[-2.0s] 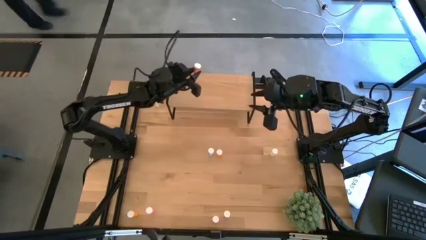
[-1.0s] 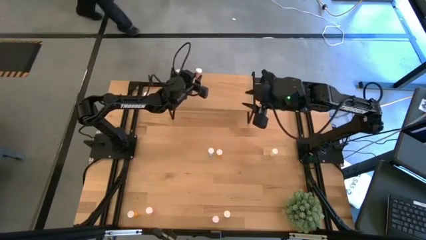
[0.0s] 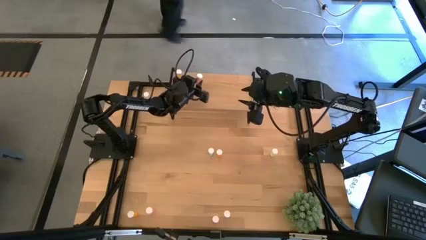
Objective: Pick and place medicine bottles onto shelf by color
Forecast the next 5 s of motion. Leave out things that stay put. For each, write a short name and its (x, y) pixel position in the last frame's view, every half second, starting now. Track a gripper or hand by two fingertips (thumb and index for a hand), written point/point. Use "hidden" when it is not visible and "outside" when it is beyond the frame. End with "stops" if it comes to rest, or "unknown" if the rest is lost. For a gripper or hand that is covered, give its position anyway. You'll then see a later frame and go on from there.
pink medicine bottle with white cap: (199, 79) (198, 79) (198, 79) (198, 80) (198, 80) (199, 81) (199, 82) (198, 84) (200, 85) stops

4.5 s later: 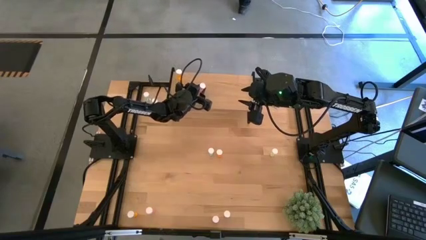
hand on the right: outside outside outside outside outside outside outside outside outside (359, 15)/(361, 19) (397, 26)/(402, 31)
robot's left gripper: (201, 84)/(206, 87) (198, 83)/(202, 86) (195, 85)/(200, 88) (196, 84)/(200, 87) (195, 84)/(200, 87) (195, 84)/(200, 87) (195, 84)/(200, 87) (194, 83)/(201, 88) (194, 83)/(202, 88) (195, 87)/(202, 93) (192, 89)/(199, 95)

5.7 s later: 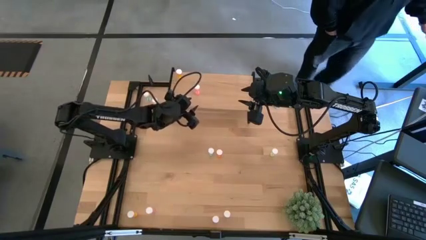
hand on the left: (335, 34)/(331, 36) (344, 38)/(339, 40) (349, 38)/(345, 40) (345, 18)/(341, 19) outside outside outside outside outside outside outside
hand on the right: (423, 29)/(425, 33) outside outside (388, 74)/(385, 79) (360, 55)/(363, 61) (353, 51)/(354, 55) (340, 61)/(341, 67) (342, 77)/(344, 82) (319, 77)/(321, 82) (299, 55)/(300, 60) (303, 52)/(305, 57)
robot's left gripper: (193, 98)/(199, 105) (198, 96)/(201, 100) (198, 102)/(198, 102) (188, 90)/(188, 90) (195, 90)/(195, 90) (195, 93)/(195, 93) (196, 89)/(197, 91) (196, 80)/(198, 89) stops

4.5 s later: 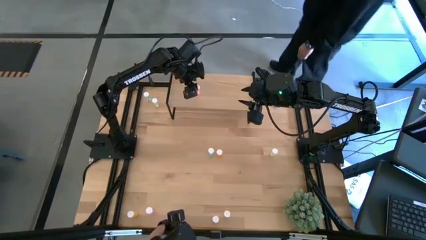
hand on the right: (299, 55)/(300, 60) (303, 52)/(305, 57) (280, 55)/(283, 60) (264, 57)/(267, 62) (218, 31)/(222, 36) (197, 37)/(201, 42) outside outside outside outside outside
robot's left gripper: (196, 80)/(198, 89) (197, 82)/(199, 90) (196, 83)/(197, 91) (196, 84)/(198, 90) (197, 85)/(197, 88) (196, 79)/(196, 83) (190, 71)/(191, 74) (193, 74)/(194, 77) stops

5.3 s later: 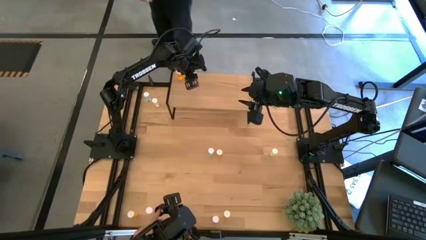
hand on the left: (150, 1)/(145, 2) outside outside outside outside (155, 3)/(151, 4) outside (198, 7)/(193, 11) (182, 13)/(177, 17) outside outside
robot's left gripper: (194, 70)/(196, 77) (196, 66)/(198, 73) (196, 75)/(198, 83) (189, 97)/(191, 105) (176, 119)/(179, 127) (164, 128)/(167, 136) (160, 128)/(162, 136) (161, 127)/(164, 135) stops
robot's right gripper: (239, 101)/(242, 90) (239, 100)/(242, 90) (239, 101)/(242, 90) (239, 101)/(242, 90) (239, 100)/(242, 90) (237, 112)/(238, 102) (249, 134)/(249, 124) (271, 140)/(274, 131) (279, 147)/(284, 140) (277, 151)/(284, 147) (274, 149)/(282, 145)

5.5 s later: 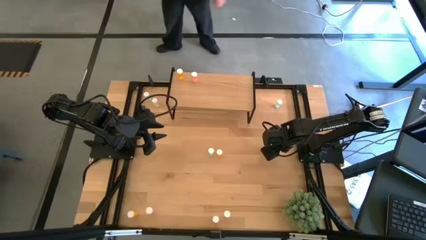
hand on the left: outside (197, 3)/(193, 7) (196, 18)/(193, 24) (214, 34)/(210, 38) (238, 42)/(233, 45) (255, 44)/(250, 47) (246, 33)/(241, 36) (237, 23)/(233, 26) (237, 12)/(233, 15) (260, 5)/(256, 8) outside
hand on the right: (216, 4)/(219, 7) outside outside (272, 19)/(274, 23) (293, 37)/(295, 41) (312, 55)/(314, 60) (304, 55)/(305, 60) (295, 55)/(296, 60) (286, 57)/(288, 62) (286, 60)/(288, 65) (291, 57)/(294, 62)
robot's left gripper: (165, 127)/(167, 135) (165, 127)/(167, 135) (165, 127)/(167, 135) (165, 127)/(167, 135) (165, 127)/(167, 135) (165, 127)/(167, 135) (165, 127)/(167, 135) (171, 121)/(173, 129) (174, 124)/(176, 132) stops
robot's right gripper: (272, 153)/(279, 150) (271, 152)/(278, 149) (272, 154)/(279, 150) (272, 153)/(276, 151) (269, 154)/(273, 151) (258, 145)/(262, 143) (252, 118)/(255, 115) (242, 93)/(245, 89) (238, 90)/(241, 86) (234, 95)/(237, 91) (234, 96)/(237, 92)

